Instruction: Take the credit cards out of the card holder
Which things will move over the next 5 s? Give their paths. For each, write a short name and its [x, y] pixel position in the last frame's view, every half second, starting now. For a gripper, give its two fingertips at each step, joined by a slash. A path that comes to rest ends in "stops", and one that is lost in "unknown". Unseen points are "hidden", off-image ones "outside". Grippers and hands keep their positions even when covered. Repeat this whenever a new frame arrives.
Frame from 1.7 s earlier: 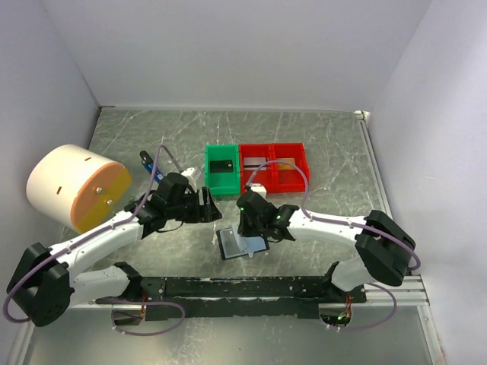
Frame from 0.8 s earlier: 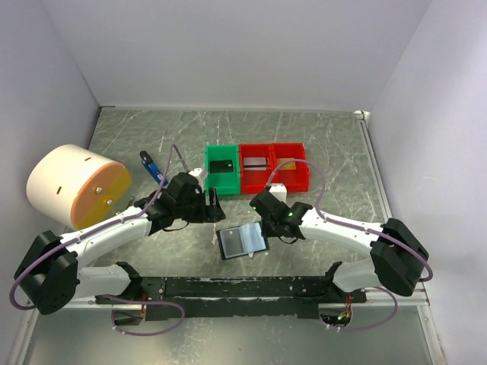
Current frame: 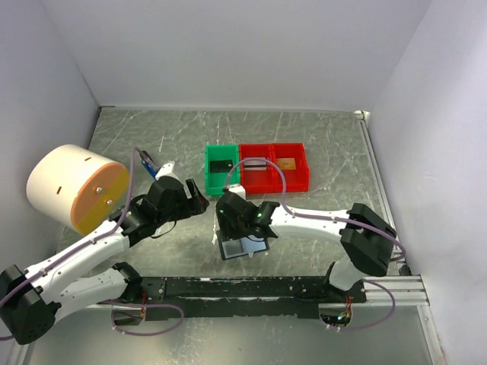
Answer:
robot's left gripper: [189, 207]/[208, 202] [186, 209]/[205, 203] [186, 210]/[206, 204] [186, 210]/[206, 204] [197, 213]/[215, 209] [215, 239]/[227, 236] [223, 239]/[232, 236] [224, 239]/[232, 236] [222, 241]/[231, 238] [225, 247]/[233, 245] [230, 246]/[234, 245]

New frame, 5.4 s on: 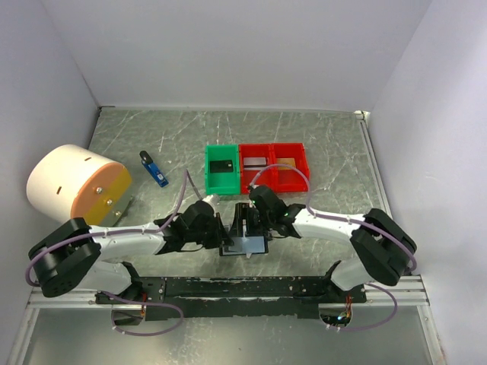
robot's left gripper: [233, 243]/[233, 243] [228, 237]/[229, 237] [229, 235]/[239, 235] [244, 235]/[255, 235] [221, 229]/[235, 228] [212, 206]/[229, 201] [207, 219]/[222, 214] [216, 222]/[229, 219] [230, 222]/[239, 221] [233, 230]/[239, 229] [236, 231]/[239, 231]
robot's right gripper: [230, 234]/[245, 234] [246, 221]/[264, 223] [254, 224]/[272, 227] [255, 223]/[273, 227] [247, 221]/[263, 224] [240, 190]/[257, 195] [245, 224]/[254, 226] [239, 228]/[245, 229] [244, 229]/[250, 229] stops

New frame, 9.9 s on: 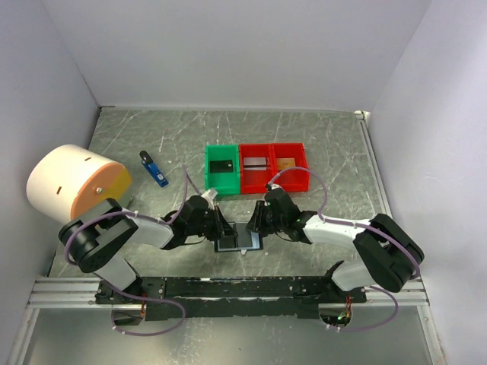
black credit card: [243, 235] [242, 235] [240, 236] [240, 236] [238, 235] [235, 234] [234, 234] [231, 234] [228, 233] [225, 225] [212, 214]
robot's left gripper: [237, 235]/[237, 234] [235, 235]/[235, 235] [234, 235]/[234, 235] [232, 235]/[234, 235] [232, 232]/[232, 232] [229, 232]/[229, 232] [229, 232]/[229, 232] [233, 233]/[235, 232] [233, 233]/[233, 233] [225, 224]/[225, 224] [211, 213]/[211, 213]
robot's right gripper: [247, 227]/[252, 228] [247, 227]/[253, 228] [245, 226]/[250, 226] [243, 232]/[247, 232] [243, 231]/[248, 232] [244, 230]/[249, 230] [238, 232]/[243, 232] [237, 232]/[243, 232] [238, 231]/[244, 232] [244, 229]/[250, 230] [237, 224]/[244, 224]

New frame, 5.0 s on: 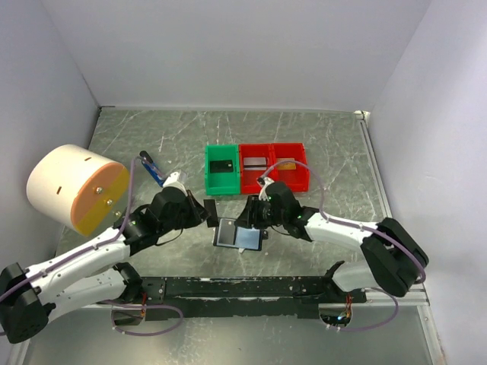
black credit card: [211, 213] [207, 210] [213, 211] [220, 211] [229, 211] [230, 213] [231, 215] [231, 216] [231, 215] [233, 210] [237, 197]
robot's left gripper: [210, 212]/[210, 212] [202, 211]/[202, 211] [212, 210]/[212, 210] [217, 210]/[217, 210] [226, 210]/[226, 210] [226, 213]/[226, 213] [227, 216]/[227, 216] [225, 219]/[225, 219] [226, 219]/[226, 219] [226, 218]/[226, 219] [211, 193]/[222, 196]
robot's right gripper: [235, 223]/[242, 224] [232, 229]/[240, 229] [240, 213]/[255, 213] [254, 212]/[264, 215] [245, 215]/[249, 213] [235, 218]/[236, 216] [232, 216]/[232, 216] [232, 217]/[232, 216] [232, 217]/[232, 216] [231, 216]/[232, 216] [237, 199]/[238, 199]

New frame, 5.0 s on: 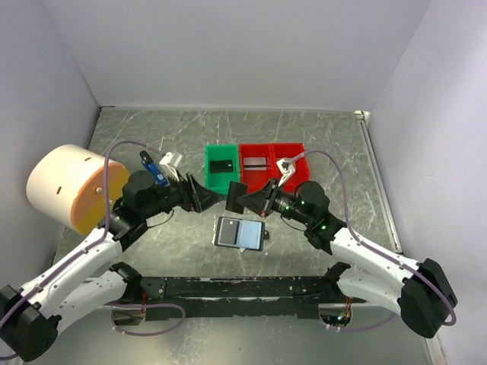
black credit card: [237, 197] [240, 179] [237, 169] hidden hidden hidden hidden hidden hidden hidden hidden
robot's left gripper: [210, 192]/[222, 196] [182, 173]/[205, 173] [158, 170]/[183, 167] [153, 184]/[178, 184] [149, 183]/[175, 182] stops
robot's right gripper: [237, 199]/[238, 199] [243, 179]/[244, 179] [242, 169]/[243, 168] [228, 170]/[229, 169] [226, 165]/[226, 164] [222, 159]/[222, 158] [224, 162]/[225, 160] [224, 162]/[226, 155] [223, 166]/[225, 156] stops

